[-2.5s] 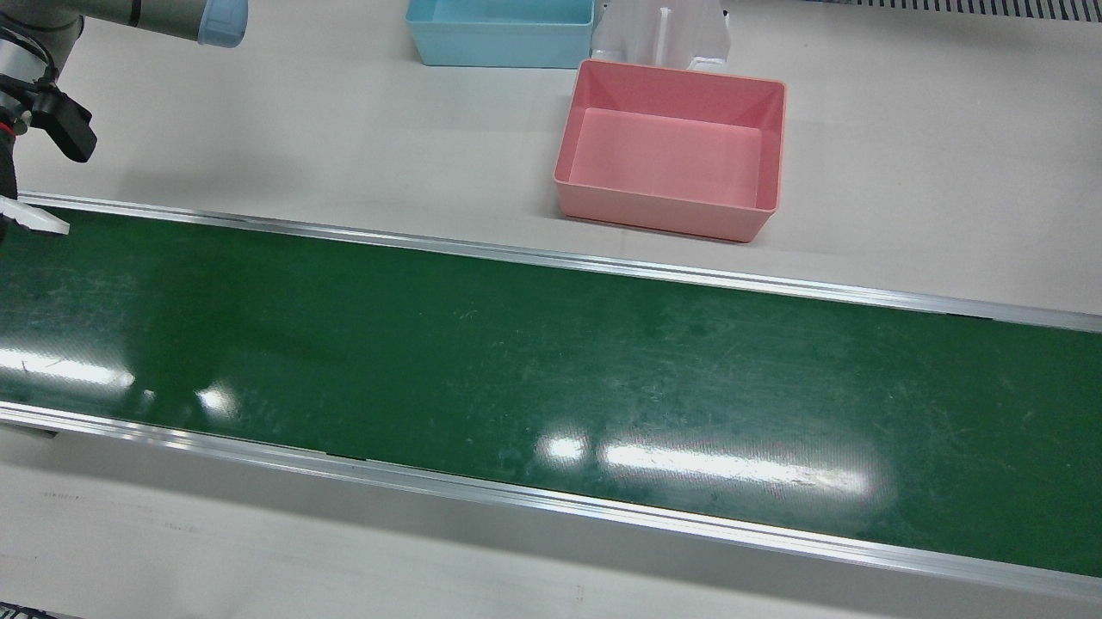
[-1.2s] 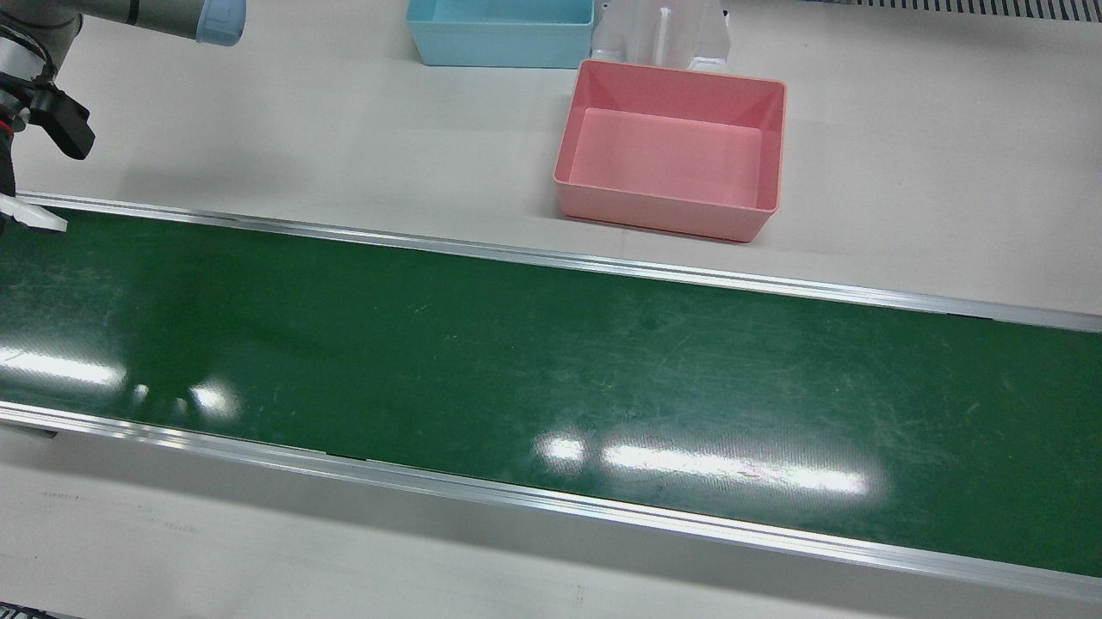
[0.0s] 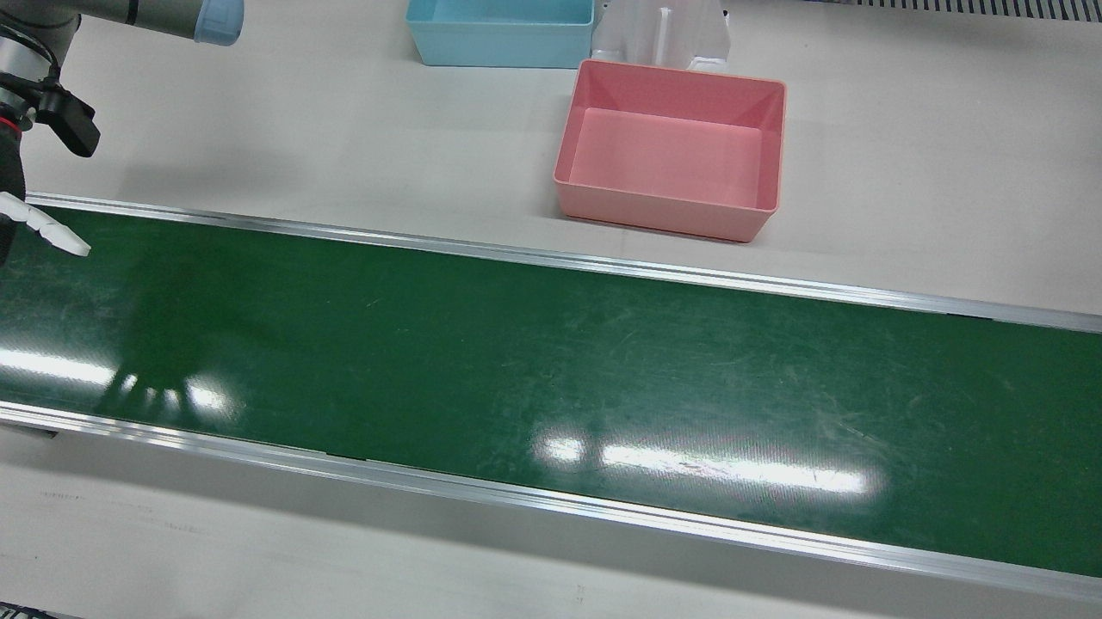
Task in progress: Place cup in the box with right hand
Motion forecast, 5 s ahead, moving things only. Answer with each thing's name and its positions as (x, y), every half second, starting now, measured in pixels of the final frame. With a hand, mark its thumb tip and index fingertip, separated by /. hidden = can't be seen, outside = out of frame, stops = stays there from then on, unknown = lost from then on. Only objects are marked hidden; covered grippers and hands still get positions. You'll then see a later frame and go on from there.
five-fingered robot hand: (90, 251)/(0, 370) (50, 228)/(0, 367) (19, 208)/(0, 365) (47, 212)/(0, 365) (68, 218)/(0, 365) (68, 228)/(0, 365) (71, 227)/(0, 366) (74, 227)/(0, 367) (76, 228)/(0, 368) stops

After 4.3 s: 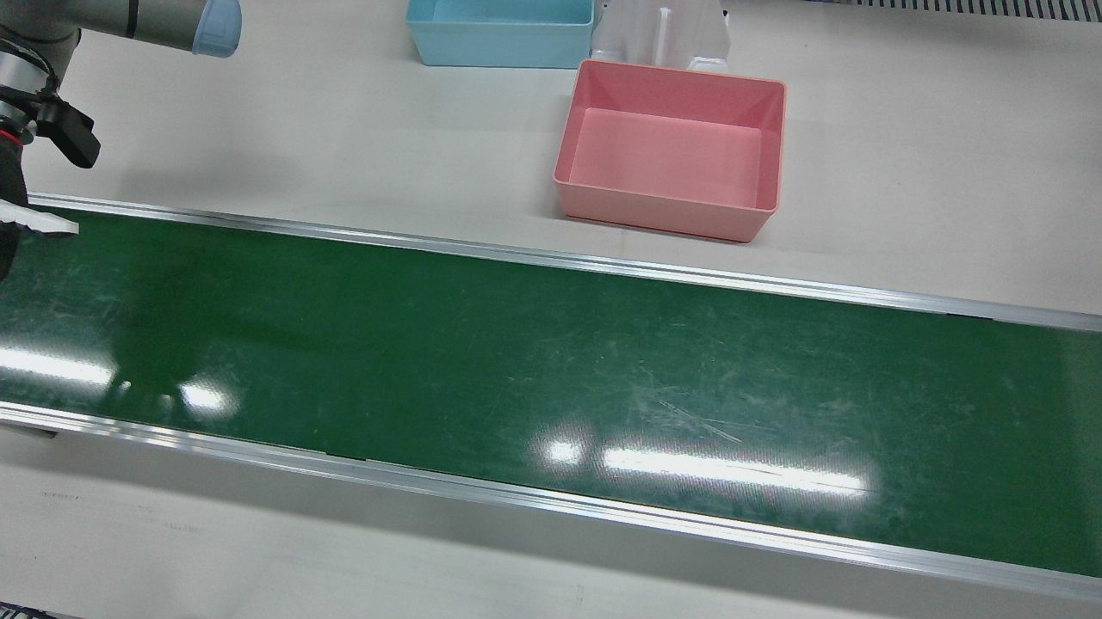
blue plastic cup: hidden hidden hidden hidden hidden hidden (1100, 439) (1095, 432) (1090, 425) (1077, 419) (1063, 414)
five-fingered robot hand: (77, 229)/(0, 368) (81, 228)/(0, 368) (85, 227)/(0, 368) (86, 225)/(0, 368) (87, 224)/(0, 368) (89, 225)/(0, 369) (92, 227)/(0, 370) (96, 229)/(0, 372) (100, 230)/(0, 374) (105, 231)/(0, 376) (109, 232)/(0, 378)

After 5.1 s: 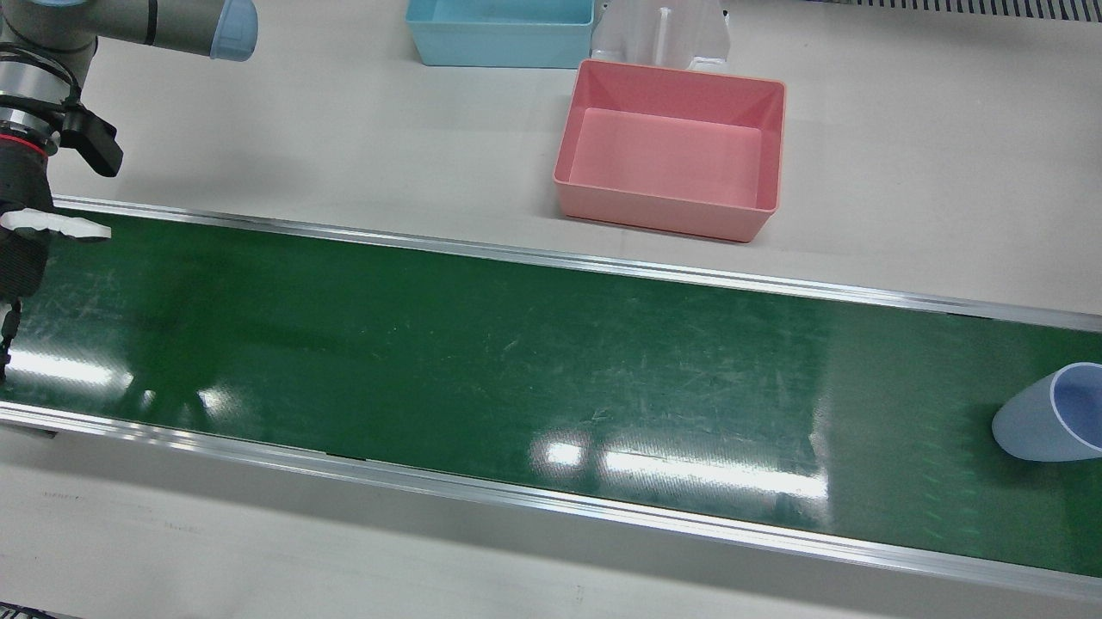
blue plastic cup: (1061, 413) (1041, 409) (1022, 406) (995, 403) (968, 399) (941, 395) (914, 392) (896, 388) (877, 385) (850, 382) (823, 378)
five-fingered robot hand: (110, 232)/(0, 378) (110, 233)/(0, 379) (110, 234)/(0, 380) (110, 235)/(0, 382) (114, 237)/(0, 386) (117, 238)/(0, 391) (121, 239)/(0, 396) (125, 240)/(1, 399) (129, 241)/(2, 402) (135, 240)/(7, 403) (141, 239)/(13, 404)

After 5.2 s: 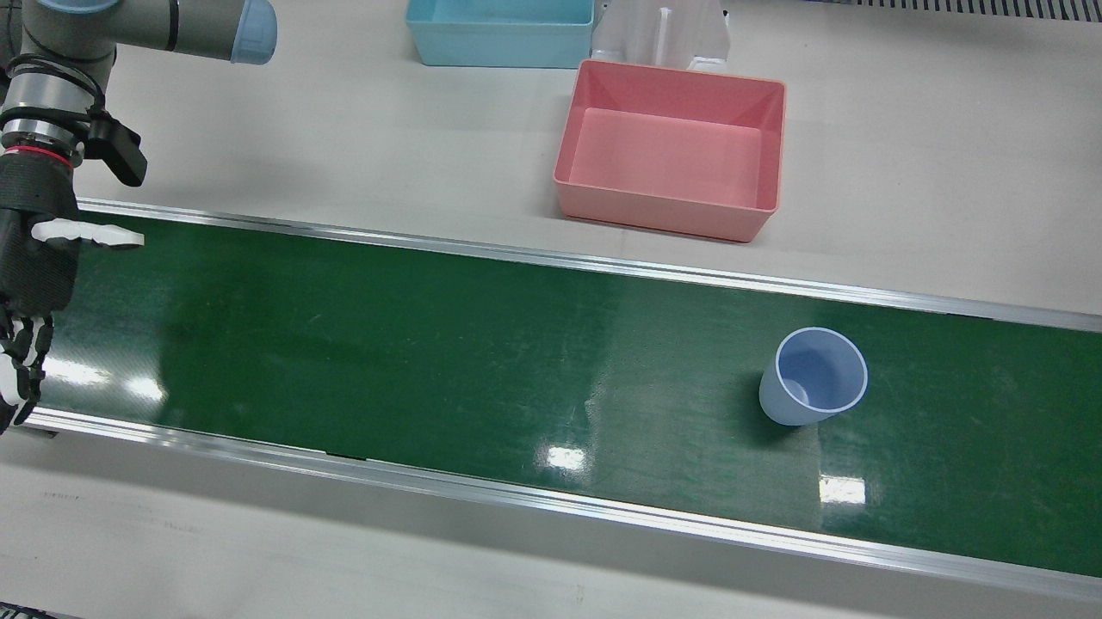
blue plastic cup: (813, 377) (786, 373) (759, 370) (732, 366) (709, 363) (687, 360) (664, 356) (643, 353) (620, 350) (587, 345) (558, 341)
five-fingered robot hand: (143, 239)/(16, 404) (165, 240)/(45, 406) (187, 241)/(74, 409) (209, 242)/(103, 411) (240, 240)/(133, 404) (273, 238)/(163, 397) (305, 236)/(194, 390) (318, 235)/(215, 389) (330, 234)/(237, 388) (352, 236)/(267, 388) (368, 236)/(289, 386)

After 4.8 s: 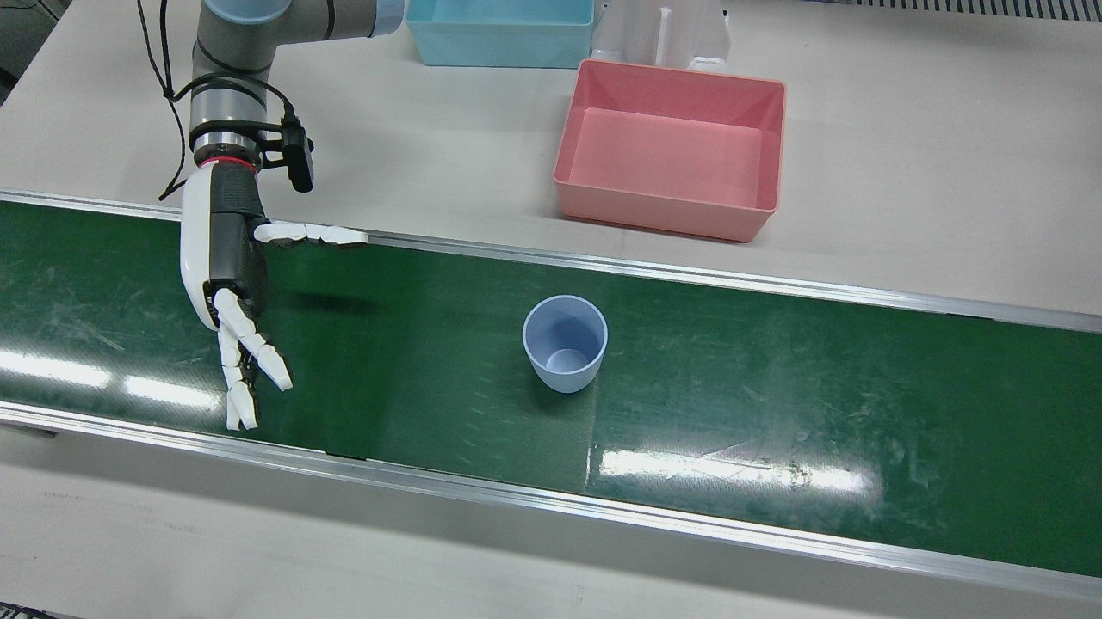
blue plastic cup: (565, 342) (543, 340) (519, 337) (494, 335) (473, 332) (451, 329) (428, 325) (404, 322) (383, 306) (366, 275) (348, 243)
five-fingered robot hand: (367, 237)/(288, 387) (369, 234)/(291, 386) (373, 237)/(297, 388) (379, 245)/(306, 393) (393, 248)/(321, 396) (406, 251)/(336, 399) (415, 253)/(350, 398) (425, 254)/(364, 398) (426, 249)/(373, 380) (415, 236)/(376, 342) (404, 223)/(379, 304)

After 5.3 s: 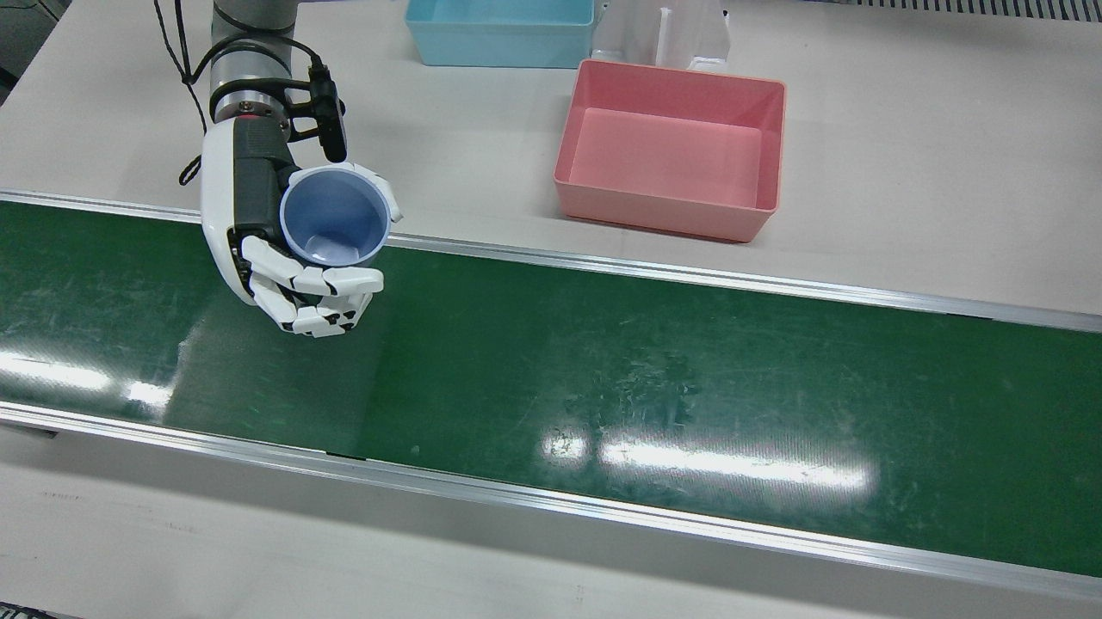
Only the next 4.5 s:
blue plastic cup: (338, 224) (448, 168) (558, 112) (626, 82) (634, 88) (641, 95) (646, 111) (648, 121) stops
five-fingered robot hand: (398, 215)/(381, 280) (482, 147)/(497, 215) (566, 80)/(614, 151) (620, 42)/(687, 117) (630, 50)/(694, 131) (639, 56)/(701, 144) (652, 38)/(702, 147) (618, 46)/(643, 172) (513, 94)/(490, 236) (410, 141)/(341, 297)

